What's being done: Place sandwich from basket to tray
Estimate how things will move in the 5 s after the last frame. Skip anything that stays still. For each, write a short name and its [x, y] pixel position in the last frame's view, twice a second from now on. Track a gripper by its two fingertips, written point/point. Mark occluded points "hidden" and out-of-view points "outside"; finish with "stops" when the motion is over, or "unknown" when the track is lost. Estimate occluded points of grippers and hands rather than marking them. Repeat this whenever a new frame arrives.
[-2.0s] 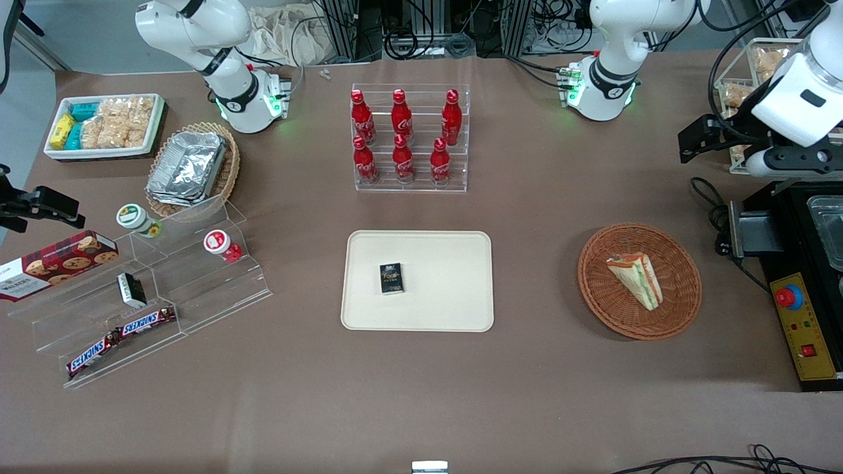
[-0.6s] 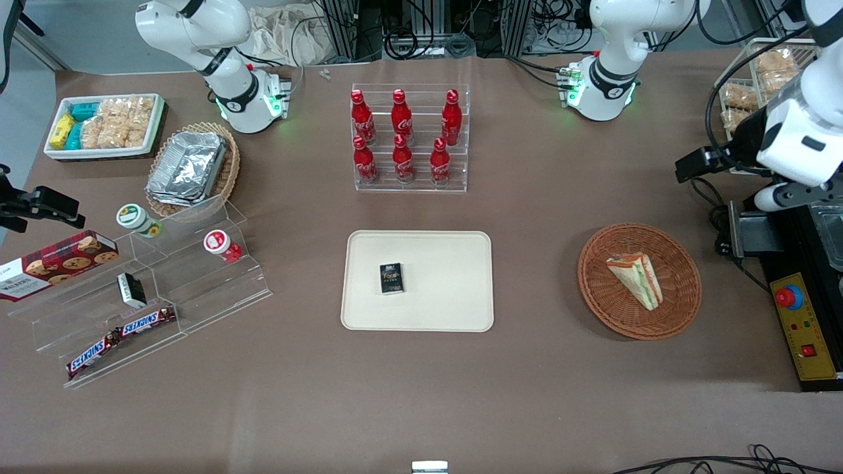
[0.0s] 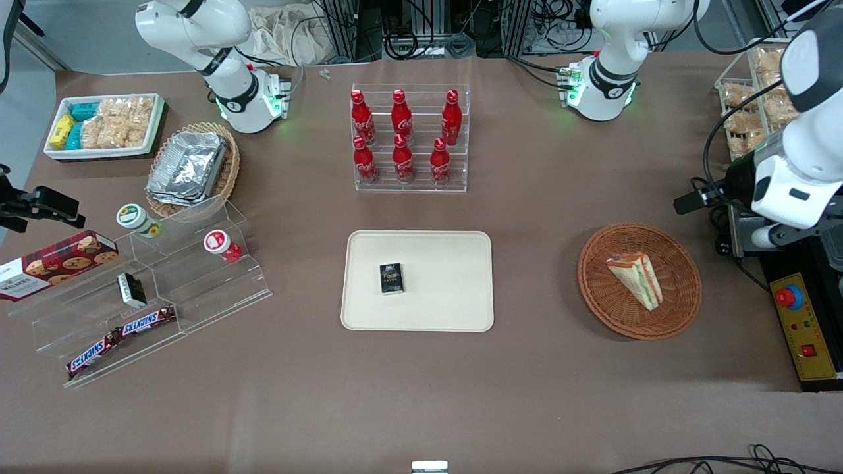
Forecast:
wrapped triangular sandwich: [637, 279] [637, 279] [637, 279] [637, 279] [637, 279] [637, 279] [637, 280] [646, 278] [640, 265] [596, 256] [555, 259]
gripper: [680, 218]/[724, 201] [661, 246]/[698, 226] [647, 267]/[678, 245] [633, 280]/[662, 259] [623, 283]/[651, 263] [619, 285]/[647, 265] [624, 281]/[638, 272] [638, 278]/[645, 274] [641, 262]/[649, 257] [590, 249]/[598, 247] [541, 242]/[550, 241]

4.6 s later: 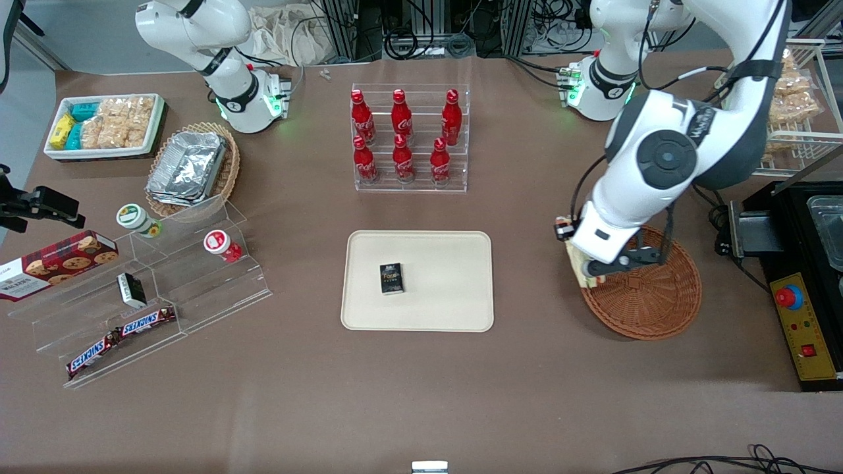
wrapped triangular sandwich: [581, 253] [544, 262] [506, 271] [477, 278] [472, 281] [473, 282] stops
gripper: [574, 245]/[582, 243] [527, 242]/[535, 241] [483, 251]/[490, 252] [476, 267]/[483, 268] [469, 269]/[476, 270] [469, 271]/[476, 272] [474, 275]/[481, 276] [466, 277]/[488, 278] [463, 286]/[499, 287] [508, 288]/[549, 283] [548, 272]/[592, 265]

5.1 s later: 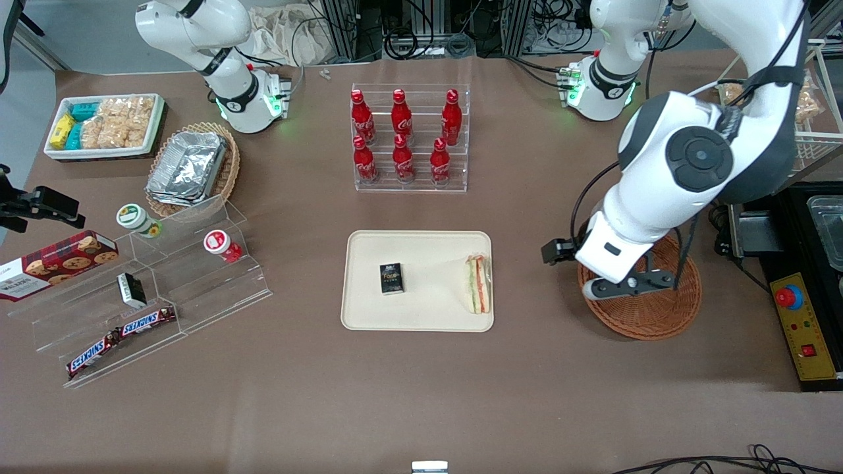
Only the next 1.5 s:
gripper: [554, 269]/[599, 262] [628, 235]/[677, 230] [667, 187]/[720, 179] [675, 169]/[729, 161]

